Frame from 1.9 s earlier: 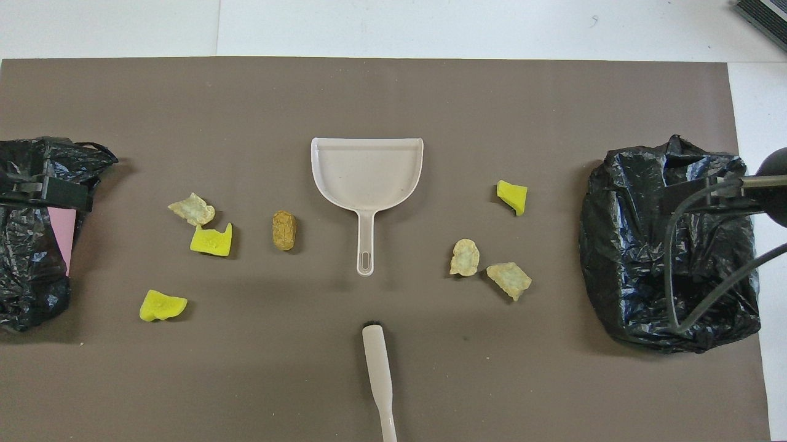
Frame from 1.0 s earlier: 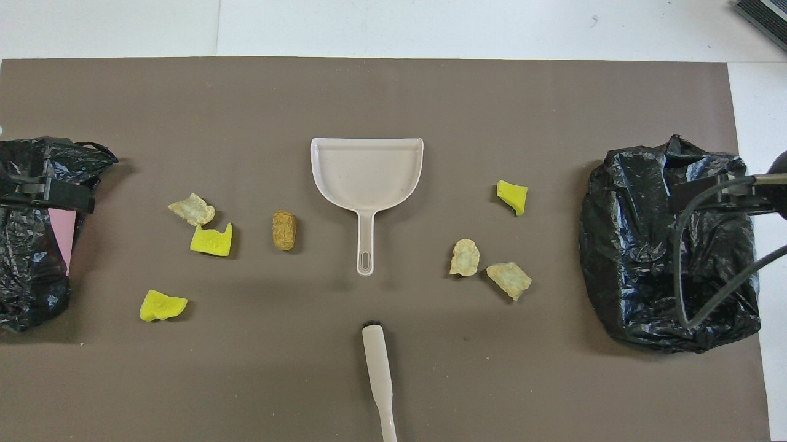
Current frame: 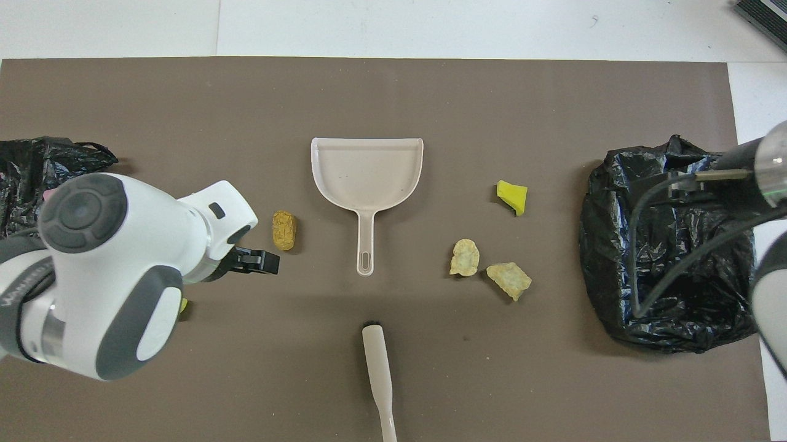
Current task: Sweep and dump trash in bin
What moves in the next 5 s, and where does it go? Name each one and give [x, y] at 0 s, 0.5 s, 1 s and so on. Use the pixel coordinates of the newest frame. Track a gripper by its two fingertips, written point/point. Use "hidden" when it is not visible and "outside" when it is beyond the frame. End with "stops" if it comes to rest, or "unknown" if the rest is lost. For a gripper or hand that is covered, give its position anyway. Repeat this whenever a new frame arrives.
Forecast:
beige dustpan: [366, 182] [366, 182] [366, 182] [366, 182] [366, 182] [366, 182] [363, 181] [374, 162] [392, 159] [402, 177] [394, 191]
beige hand brush: [381, 387] [381, 387] [381, 387] [381, 387] [381, 387] [381, 387] [371, 389] [328, 374] [254, 343] [165, 345] [155, 356]
robot's left gripper: [264, 264]/[211, 259] [354, 325]/[304, 326] [408, 399]/[359, 400] [413, 431]/[367, 431] [404, 429]/[377, 429] [394, 424]/[379, 425] [386, 419]/[373, 420] [340, 403]/[327, 407] [276, 354]/[263, 362] [191, 358]/[180, 368] [185, 376]/[173, 387]
robot's right gripper: [707, 202]/[636, 201] [549, 193]/[490, 192] [448, 207]/[397, 208] [401, 217]/[354, 219] [390, 222]/[345, 225] [384, 232]/[348, 235] [374, 232]/[358, 233] [392, 219]/[377, 225] [452, 187]/[441, 199] [467, 186]/[463, 201] [455, 185]/[455, 200]

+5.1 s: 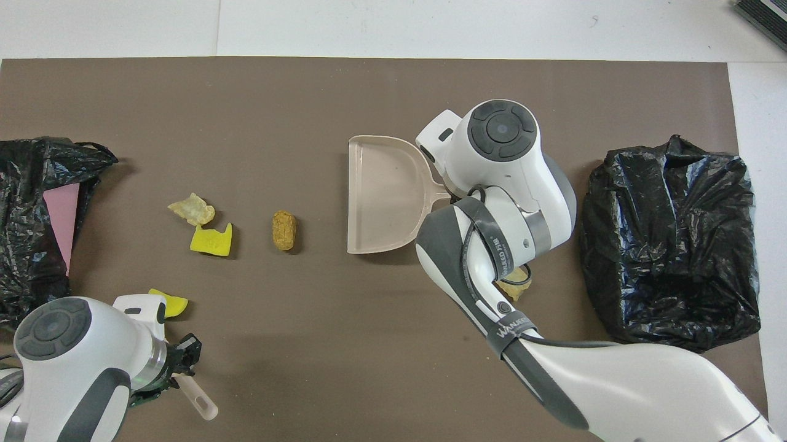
beige dustpan: [392, 194] [382, 201] [384, 207] [384, 207] [384, 207] [384, 207] [384, 208] [383, 213] stops
beige hand brush: [155, 359] [179, 290] [200, 251] [253, 241] [301, 237] [293, 211] [286, 193] [284, 198] [288, 204] [312, 212] [288, 219]
pale bread chunk with crust: [192, 209] [193, 207] [222, 191] [270, 169] [285, 164] [291, 168] [297, 171] [306, 174] [322, 178] [363, 189] [374, 191]
notched yellow sponge piece: [211, 241] [218, 235] [251, 215] [300, 198] [348, 190] [372, 184] [390, 181] [391, 186] [392, 194] [394, 213] [397, 216]
oblong yellow sponge piece: [164, 304] [192, 258] [222, 225] [272, 207] [325, 200] [345, 197] [360, 195] [360, 200] [361, 208] [363, 226] [366, 229]
brown nugget: [284, 230] [284, 230] [284, 230] [290, 233] [331, 241] [353, 244] [370, 248] [368, 252] [366, 256] stops
robot's left gripper: [189, 367]/[178, 377] [198, 306]/[187, 313] [213, 272]/[202, 276] [266, 262]/[255, 266] [329, 264]/[318, 266] [353, 232]/[342, 236] [276, 213]/[265, 217] [238, 214]/[227, 216] [306, 234]/[295, 235] [335, 243]/[324, 244] [286, 238]/[274, 240]
robot's right gripper: [454, 185]/[454, 201] [441, 190]/[442, 205] [442, 196]/[442, 211] [442, 196]/[442, 211] [442, 196]/[442, 211] [442, 196]/[442, 211] [444, 195]/[445, 210] [445, 199]/[445, 214] [443, 209]/[443, 224] stops

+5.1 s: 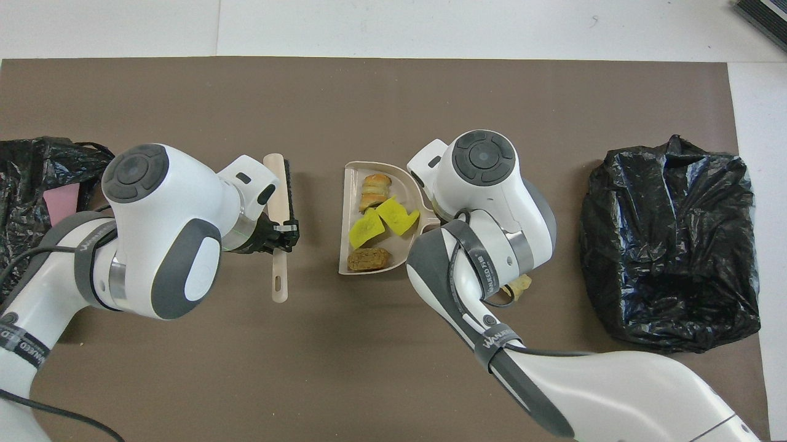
beige dustpan: [385, 219] [440, 186] [534, 185] [658, 219] [714, 248] [716, 250] [722, 247] [728, 247] hidden hidden hidden
beige hand brush: [279, 221] [319, 294] [350, 357] [359, 363] stops
pale bread chunk with crust: [374, 190] [426, 158] [514, 157] [629, 191] [677, 221] [673, 227] [659, 228] [666, 230] [655, 231] [639, 228] hidden
notched yellow sponge piece: [397, 216] [453, 186] [548, 185] [669, 216] [721, 242] [718, 241] [708, 239] [705, 251] [697, 260] [703, 266] hidden
oblong yellow sponge piece: [366, 228] [419, 198] [511, 200] [632, 234] [688, 263] [690, 266] [676, 268] [673, 267] [671, 269] [671, 270] hidden
brown nugget: [369, 259] [421, 231] [514, 236] [637, 270] [699, 299] [704, 300] [664, 298] [662, 300] [662, 300] [662, 300] hidden
robot's left gripper: [288, 245]/[275, 247] [329, 317]/[316, 318] [360, 386]/[347, 388] [370, 380]/[345, 384] [343, 306]/[295, 320] [272, 241]/[220, 254] [178, 192]/[123, 204] [119, 198]/[56, 202] [117, 196]/[53, 200] [98, 186]/[33, 186] [99, 178]/[34, 178]
robot's right gripper: [445, 211]/[445, 226] [509, 180]/[508, 196] [613, 177]/[614, 194] [741, 205]/[743, 224] outside outside outside outside outside outside outside

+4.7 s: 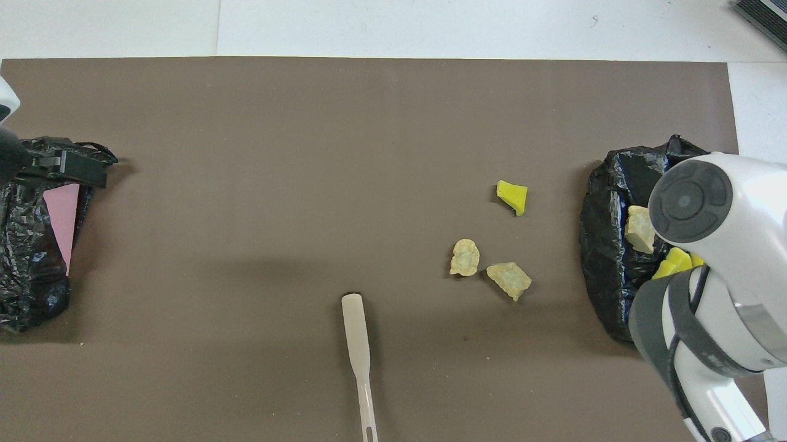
beige dustpan: hidden [662, 184] [578, 154] [485, 127] [416, 122] [371, 132] [358, 147] stops
robot's left gripper: [98, 180]/[34, 180] [99, 180]/[35, 180] [100, 182]/[35, 182] [100, 183]/[35, 182] [100, 183]/[35, 182] [100, 183]/[35, 183] [100, 183]/[36, 183] [100, 183]/[36, 183] [100, 184]/[36, 183] [100, 184]/[36, 183] [115, 181]/[52, 179]
robot's right gripper: outside [762, 172]/[763, 194] [654, 154]/[645, 174] [535, 156]/[521, 169] [445, 170]/[428, 174] [377, 184]/[361, 184] [362, 199]/[348, 198] [368, 195]/[348, 195] [385, 190]/[340, 187] [414, 273]/[359, 273] [410, 352]/[356, 357]

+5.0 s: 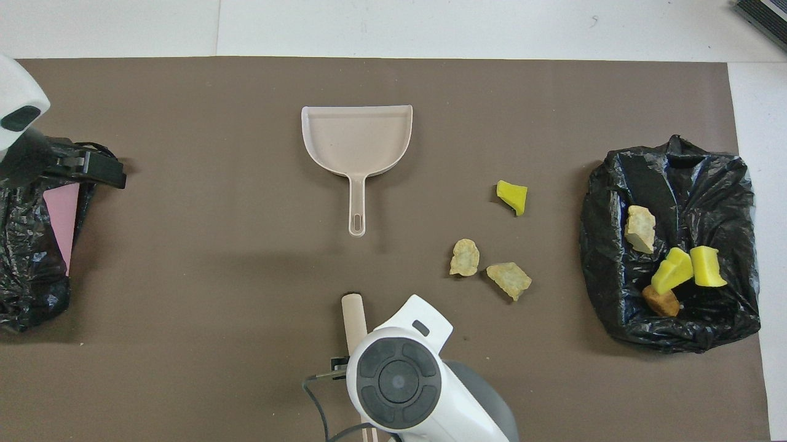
beige dustpan: [357, 149] [357, 149] [357, 149] [357, 149] [354, 146] [340, 135] [311, 136] [301, 191] [323, 252] [360, 271] [377, 268]
beige hand brush: [359, 363] [359, 363] [359, 363] [359, 363] [359, 363] [380, 355] [465, 324] [529, 303] [534, 309] [511, 289] [476, 263]
small yellow sponge wedge: [513, 196] [513, 196] [513, 196] [513, 196] [513, 196] [513, 196] [513, 196] [513, 196] [513, 196] [512, 195] [496, 174]
rounded pale food scrap: [465, 258] [465, 258] [465, 258] [465, 258] [465, 258] [465, 258] [465, 258] [465, 258] [465, 258] [459, 256] [430, 243]
angular pale food scrap: [509, 280] [509, 280] [509, 280] [509, 280] [509, 280] [509, 280] [509, 280] [509, 280] [508, 279] [491, 268] [458, 254]
robot's left gripper: [120, 180]/[57, 177] [231, 163]/[176, 161] [321, 178]/[272, 178] [360, 190]/[313, 190] [372, 200]/[345, 201] [348, 182]/[333, 182] [287, 184]/[271, 178] [248, 239]/[237, 226] [254, 279]/[250, 263] [297, 297]/[293, 281] [326, 297]/[322, 283]
robot's right gripper: [409, 357]/[355, 363] [398, 384]/[349, 393] [391, 411]/[349, 420] [387, 408]/[349, 416] [378, 414]/[358, 418] [375, 422]/[361, 423] [474, 387]/[459, 384] [523, 355]/[509, 351] [527, 358]/[514, 352] [502, 333]/[489, 328] [474, 290]/[462, 286]

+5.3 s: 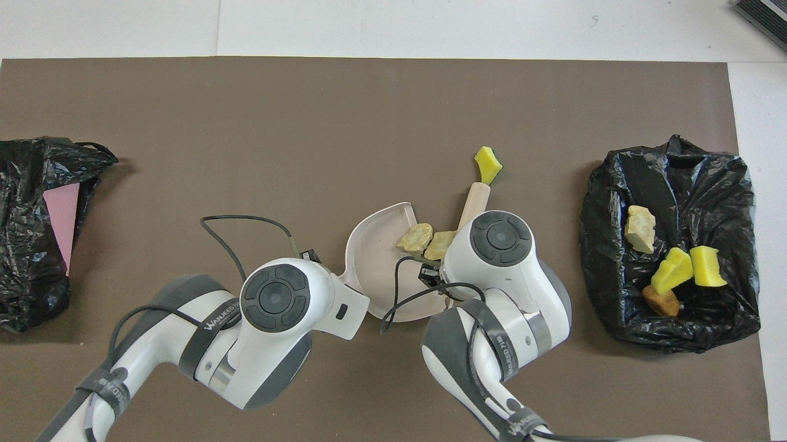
beige dustpan: [386, 266] [384, 262] [379, 253] [373, 242] [373, 241] [373, 241] [373, 241] [370, 240] [342, 230] [297, 206] [252, 179]
beige hand brush: [457, 249] [418, 260] [440, 239] [479, 202] [491, 187] [486, 188] [436, 233] [432, 240] [434, 241] [415, 262] [391, 288]
small yellow sponge wedge: [488, 163] [449, 191] [449, 192] [448, 192] [448, 192] [448, 192] [394, 214] [386, 216] [362, 209] [320, 184] [277, 156]
rounded pale food scrap: [414, 237] [373, 247] [363, 243] [352, 235] [350, 233] [350, 233] [352, 233] [351, 231] [324, 221] [280, 196] [233, 169]
angular pale food scrap: [441, 247] [395, 269] [391, 262] [383, 250] [382, 248] [382, 248] [382, 248] [381, 247] [353, 240] [309, 217] [265, 191]
robot's left gripper: [328, 295]/[323, 280] [328, 293]/[323, 278] [322, 286]/[317, 272] [317, 280]/[310, 266] [316, 278]/[309, 265] [317, 279]/[309, 265] [317, 279]/[310, 265] [314, 276]/[308, 262] [281, 260]/[276, 246] [231, 236]/[227, 221] [175, 209]/[170, 193]
robot's right gripper: [455, 294]/[443, 290] [422, 310]/[409, 308] [449, 287]/[435, 288] [494, 251]/[481, 254] [512, 226]/[500, 231] [506, 224]/[495, 230] [465, 268]/[455, 274] [459, 277]/[448, 283] [456, 279]/[444, 283] [447, 284]/[435, 287] [407, 327]/[394, 328]

